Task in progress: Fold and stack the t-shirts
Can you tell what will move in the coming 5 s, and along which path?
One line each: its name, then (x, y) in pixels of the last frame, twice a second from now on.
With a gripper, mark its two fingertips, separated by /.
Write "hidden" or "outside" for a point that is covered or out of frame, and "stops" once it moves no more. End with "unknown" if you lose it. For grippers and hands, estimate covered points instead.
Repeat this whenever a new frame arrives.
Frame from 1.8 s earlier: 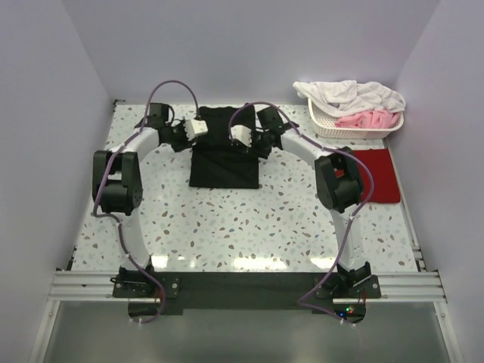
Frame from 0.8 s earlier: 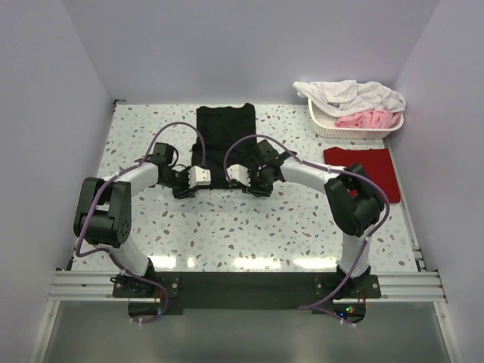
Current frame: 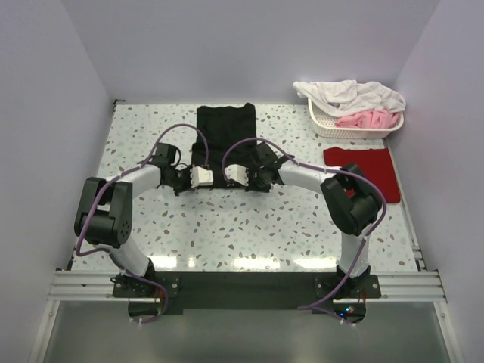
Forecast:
black t-shirt: (225, 147) (225, 147) (225, 147) (225, 147) (226, 149) (228, 169) (231, 194) (228, 201) (225, 210) (223, 220) (223, 220)
robot's left gripper: (195, 188)/(195, 188) (196, 176)/(197, 176) (196, 181)/(196, 193) (197, 186)/(197, 189) (196, 183)/(196, 183) (198, 210)/(198, 210) (197, 190)/(197, 190) (201, 176)/(201, 176) (194, 203)/(194, 204) (214, 190)/(214, 197) (225, 203)/(224, 211)
robot's right gripper: (255, 189)/(255, 189) (261, 174)/(261, 173) (255, 190)/(255, 178) (252, 187)/(252, 186) (257, 184)/(257, 184) (267, 202)/(267, 202) (264, 180)/(264, 180) (260, 178)/(260, 178) (266, 218)/(266, 212) (245, 183)/(247, 180) (235, 188)/(238, 187)

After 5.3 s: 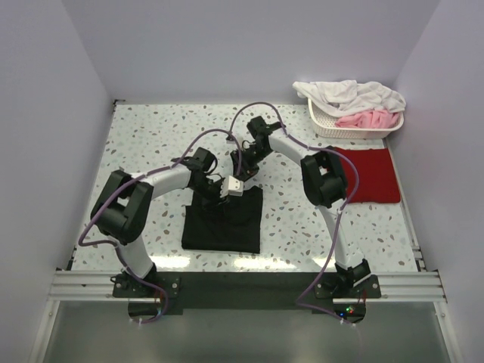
black t-shirt: (223, 220) (223, 220) (225, 216) (225, 213) (225, 213) (226, 208) stops
robot's left gripper: (225, 207)/(225, 213) (227, 208)/(227, 208) (228, 197)/(228, 197) (231, 185)/(231, 185) (230, 188)/(230, 188) (231, 181)/(231, 181) (223, 170)/(225, 179) (202, 160)/(206, 166) (205, 177)/(208, 180) (204, 177)/(207, 180) (201, 178)/(204, 180)
robot's right gripper: (233, 186)/(236, 186) (227, 194)/(230, 193) (228, 197)/(230, 196) (228, 197)/(231, 196) (231, 187)/(233, 185) (235, 191)/(236, 190) (239, 184)/(243, 178) (257, 167)/(264, 158) (260, 185)/(265, 179) (260, 189)/(265, 184) (260, 188)/(262, 186)

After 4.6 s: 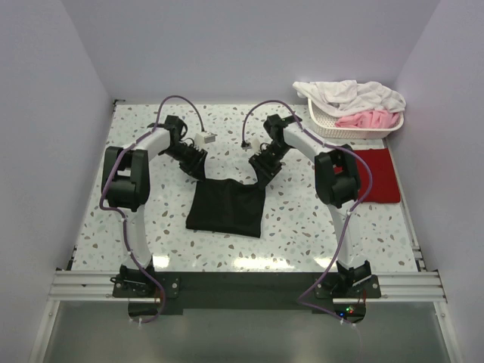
black t-shirt: (226, 207) (226, 207) (225, 203) (225, 195) (227, 186) (227, 185) (227, 185) (227, 185) (227, 185) (229, 185) (233, 186)
robot's left gripper: (203, 177)/(206, 180) (202, 178)/(203, 180) (195, 176)/(195, 176) (194, 170)/(194, 170) (188, 160)/(195, 163) (173, 105)/(192, 126) (217, 192)/(224, 193) (223, 204)/(228, 197) (219, 207)/(223, 199) (209, 209)/(212, 202) (212, 169)/(217, 169)
robot's right gripper: (260, 189)/(264, 185) (260, 187)/(261, 186) (264, 185)/(264, 185) (265, 178)/(265, 178) (257, 165)/(267, 157) (247, 118)/(262, 100) (229, 186)/(238, 190) (224, 196)/(234, 205) (232, 201)/(240, 209) (244, 202)/(251, 210) (239, 164)/(246, 169)

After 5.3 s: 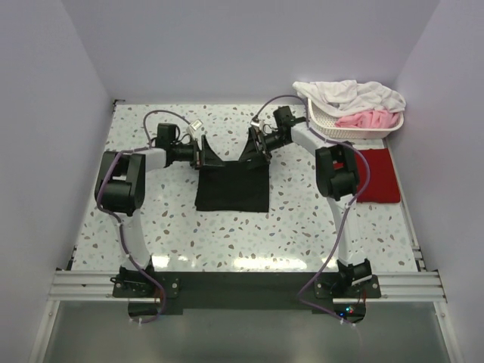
black t-shirt: (233, 186) (235, 183) (237, 181) (237, 181) (237, 181) (237, 181) (236, 179) (238, 180) (241, 179) (271, 181) (308, 182)
robot's left gripper: (217, 167)/(224, 164) (213, 162)/(219, 156) (206, 148)/(216, 148) (243, 169)/(247, 188) (269, 198)/(268, 209) (269, 202)/(269, 204) (269, 195)/(269, 195) (272, 192)/(272, 192) (273, 191)/(273, 191) (252, 165)/(260, 188) (244, 168)/(253, 190)
robot's right gripper: (239, 161)/(247, 168) (247, 156)/(254, 165) (248, 146)/(257, 153) (274, 152)/(293, 151) (280, 178)/(299, 181) (277, 186)/(295, 193) (269, 180)/(283, 193) (260, 173)/(269, 186) (262, 170)/(263, 172) (285, 171)/(285, 171) (326, 162)/(326, 161)

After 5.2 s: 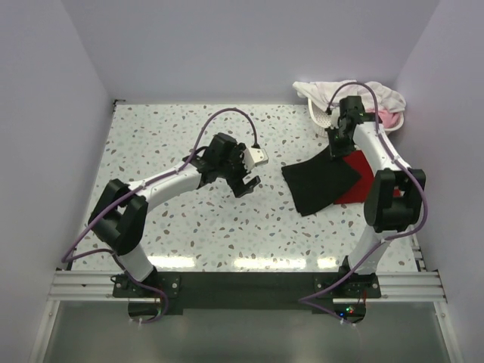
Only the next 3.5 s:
black t-shirt: (321, 181) (336, 171) (345, 165) (352, 169) (356, 172) stops
robot's left gripper: (243, 168)/(252, 190) (243, 169)/(252, 191) (242, 170)/(251, 192) (242, 170)/(251, 193) (242, 171)/(250, 193) (239, 171)/(247, 193) (233, 170)/(243, 191) (204, 147)/(220, 157)
robot's right gripper: (333, 159)/(333, 159) (345, 145)/(345, 145) (352, 137)/(352, 137) (367, 146)/(367, 146) (378, 152)/(379, 152) (381, 161)/(381, 161) (374, 165)/(398, 159) (350, 135)/(375, 130)

